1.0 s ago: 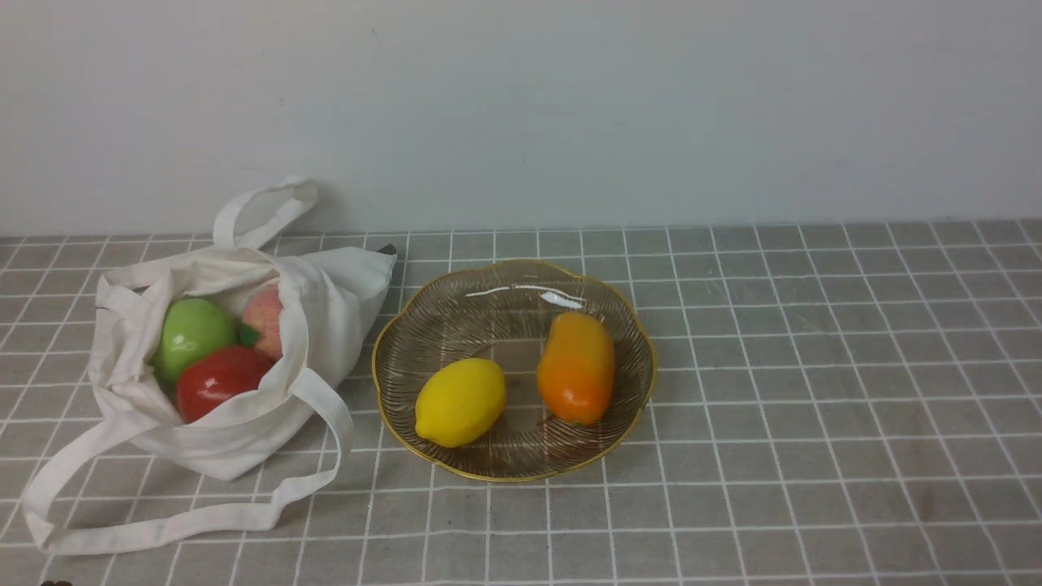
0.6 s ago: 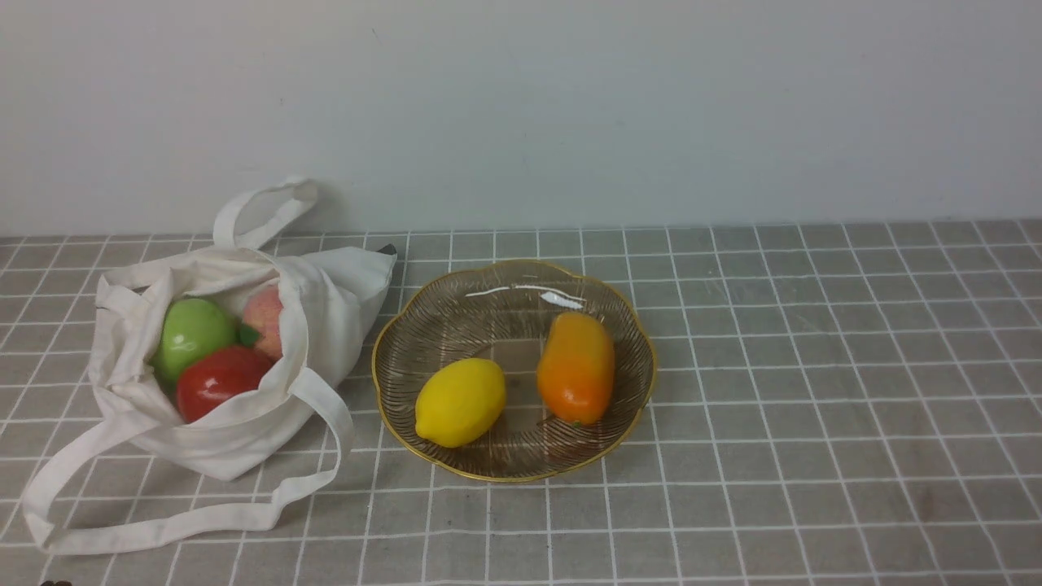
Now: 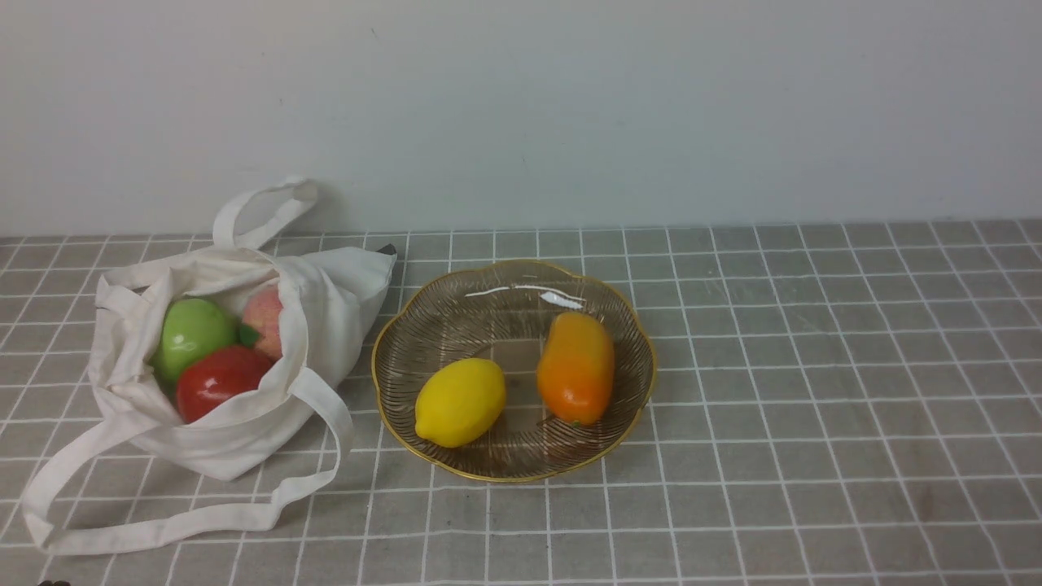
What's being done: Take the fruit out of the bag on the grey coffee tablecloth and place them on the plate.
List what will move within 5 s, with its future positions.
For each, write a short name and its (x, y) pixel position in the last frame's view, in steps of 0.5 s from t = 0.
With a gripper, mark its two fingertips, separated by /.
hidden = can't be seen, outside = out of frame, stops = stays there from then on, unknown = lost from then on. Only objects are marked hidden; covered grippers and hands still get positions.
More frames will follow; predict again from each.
red apple: (223, 386) (223, 386) (223, 386) (223, 386) (223, 386) (220, 391) (204, 403) (218, 317) (378, 241) (430, 291) (472, 325)
robot's left gripper: outside outside outside (176, 385)/(176, 385) (188, 321)/(248, 333) (193, 363)/(264, 379) (184, 385)/(249, 397) (123, 287)/(200, 294) (350, 223)/(416, 232) (410, 305)/(467, 318) (387, 225)/(450, 239)

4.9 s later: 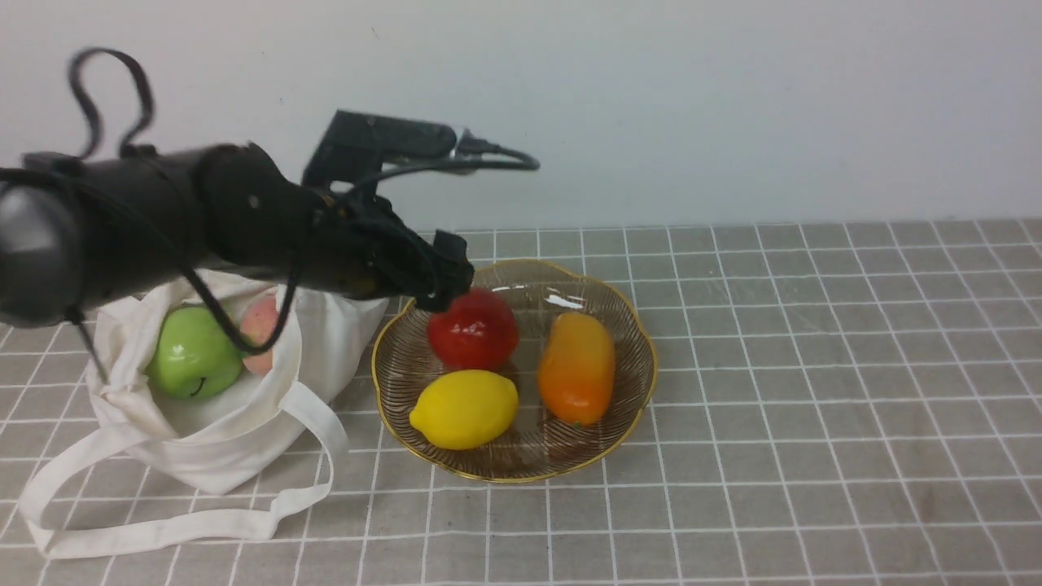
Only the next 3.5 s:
red apple: (472, 330) (474, 303) (484, 315) (467, 317) (456, 324) (447, 332) (442, 338) (441, 339)
robot's left gripper: (395, 263)/(469, 279) (202, 130)/(203, 130) outside (36, 462)/(36, 462) (59, 575)/(59, 575) outside stops

